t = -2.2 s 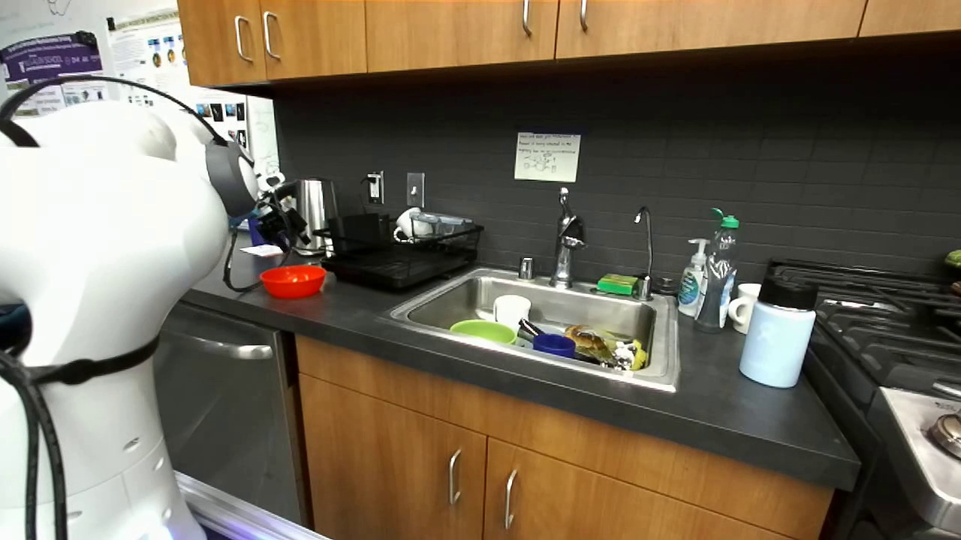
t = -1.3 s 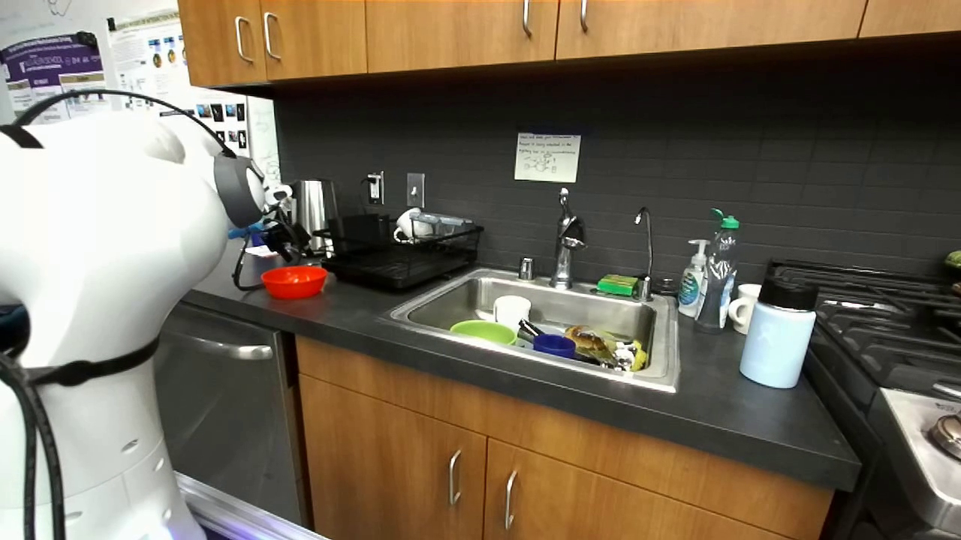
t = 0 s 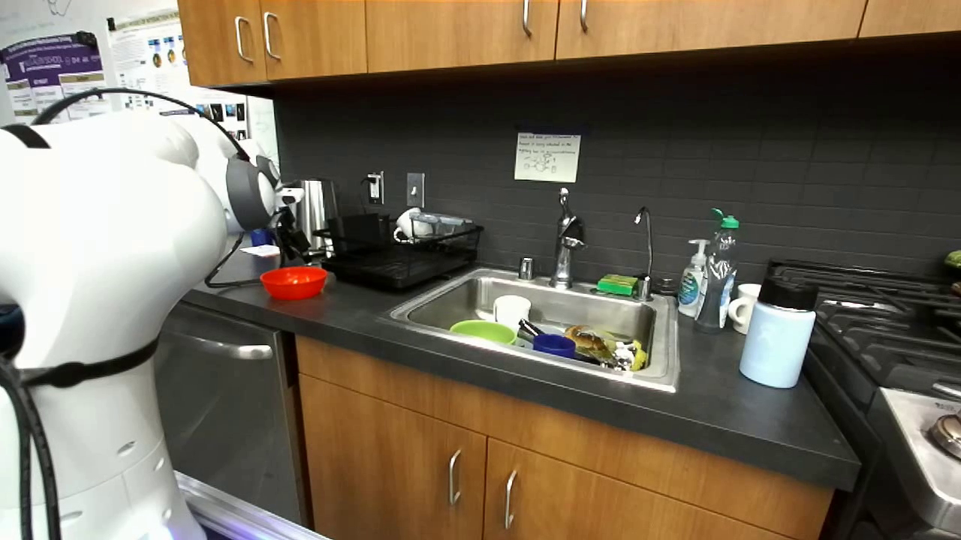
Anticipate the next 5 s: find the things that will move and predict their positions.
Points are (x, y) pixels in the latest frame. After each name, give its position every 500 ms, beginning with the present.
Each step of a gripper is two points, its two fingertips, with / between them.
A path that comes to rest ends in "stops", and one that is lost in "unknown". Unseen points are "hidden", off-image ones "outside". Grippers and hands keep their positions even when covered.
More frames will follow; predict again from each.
metal utensil: (311, 264) (311, 264) (311, 264) (311, 264) (311, 264) (311, 264) (311, 263) (306, 257) (299, 246) (303, 222) (319, 197)
gripper: (309, 263)/(294, 260) (307, 265)/(293, 261) (307, 268)/(293, 264) (303, 267)/(293, 263) (303, 266)/(294, 264) (301, 265)/(298, 264) (301, 265)/(298, 264) (300, 259)/(297, 258) (295, 248)/(292, 247) (299, 225)/(296, 224) (314, 198)/(312, 197)

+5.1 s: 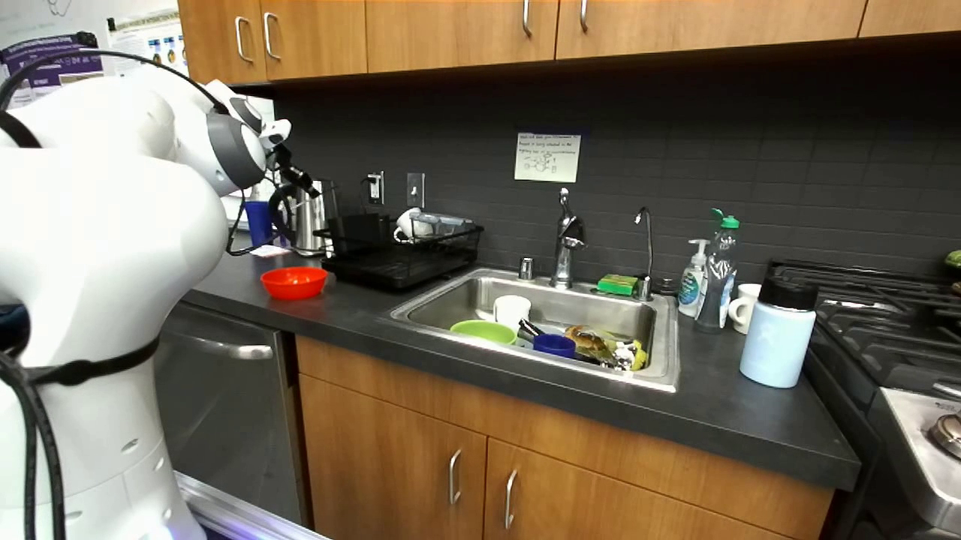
metal utensil: (321, 193) (344, 185) (362, 179) (371, 180) (369, 186) (368, 192) (370, 198) (371, 195) (372, 191) (371, 193) (370, 212)
gripper: (318, 196)/(315, 195) (342, 186)/(340, 186) (359, 179)/(357, 178) (369, 181)/(368, 180) (370, 188)/(370, 188) (369, 195)/(368, 196) stops

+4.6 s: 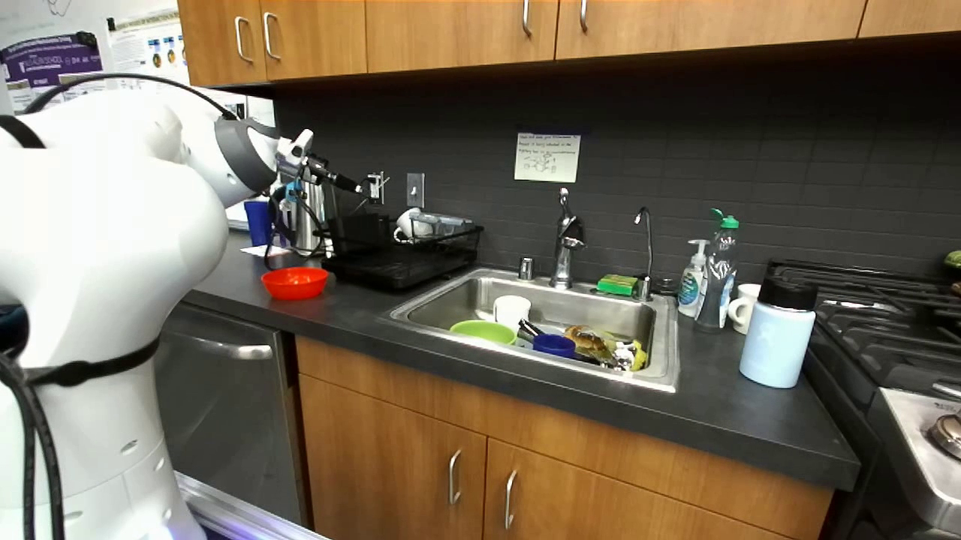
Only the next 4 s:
metal utensil: (371, 193) (370, 217) (370, 241) (369, 253) stops
gripper: (370, 193)/(370, 194) (373, 195)/(373, 195) (372, 193)/(372, 195) (366, 182)/(366, 185) (341, 154)/(337, 155) (306, 146)/(296, 146) (275, 150)/(258, 151) (255, 159)/(235, 163) (244, 155)/(225, 167)

